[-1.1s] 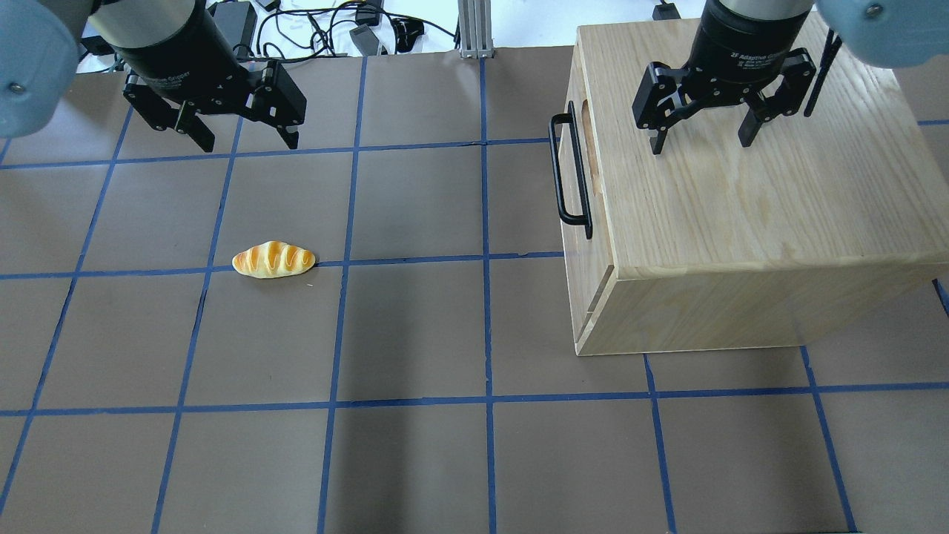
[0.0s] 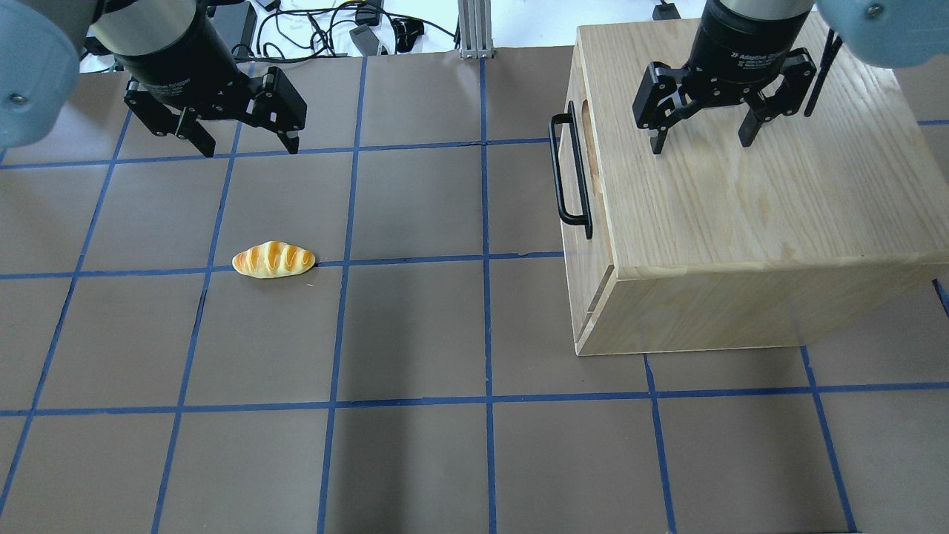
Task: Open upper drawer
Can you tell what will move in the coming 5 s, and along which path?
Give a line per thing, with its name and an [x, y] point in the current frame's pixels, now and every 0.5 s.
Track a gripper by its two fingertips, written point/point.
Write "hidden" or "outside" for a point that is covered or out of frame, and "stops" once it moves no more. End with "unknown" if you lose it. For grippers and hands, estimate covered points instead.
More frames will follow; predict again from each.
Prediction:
robot's left gripper: [216, 151]/[293, 148] [224, 150]/[300, 146] [309, 145]/[373, 121] [438, 150]/[493, 116] [500, 177]/[555, 139] [508, 186]/[563, 149] [509, 194]/[564, 160] [512, 201]/[568, 168] [513, 199]/[569, 169] [503, 196]/[560, 171] [497, 194]/[555, 171]

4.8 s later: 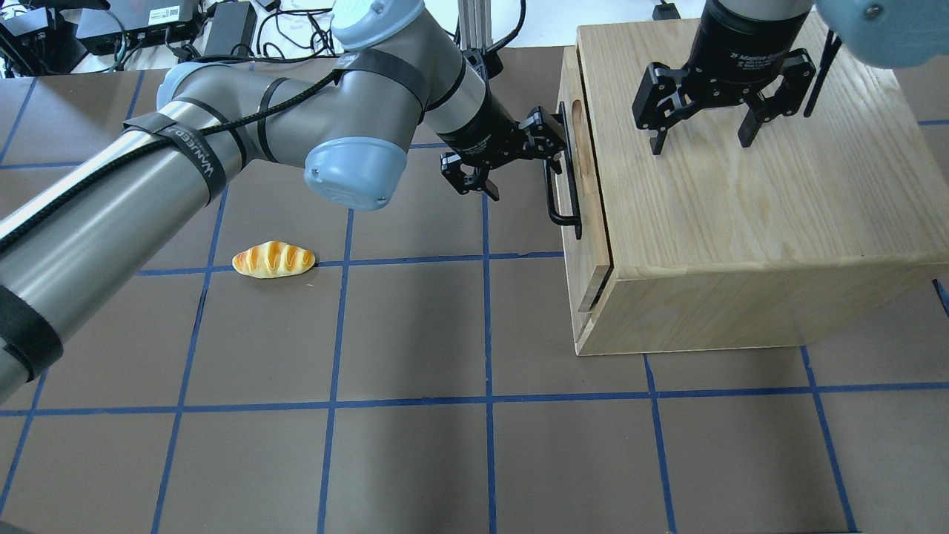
wooden drawer with black handle: [583, 178] [577, 178] [571, 179] [565, 179] [554, 180] [543, 181] stops
robot's left gripper: [499, 195]/[556, 171] [492, 194]/[550, 172] [482, 189]/[539, 168] [461, 184]/[518, 163] [439, 187]/[496, 169] [411, 186]/[467, 168] [397, 185]/[454, 168] [387, 191]/[444, 177] [354, 181]/[411, 168] [217, 162]/[286, 161] [175, 149]/[253, 152]

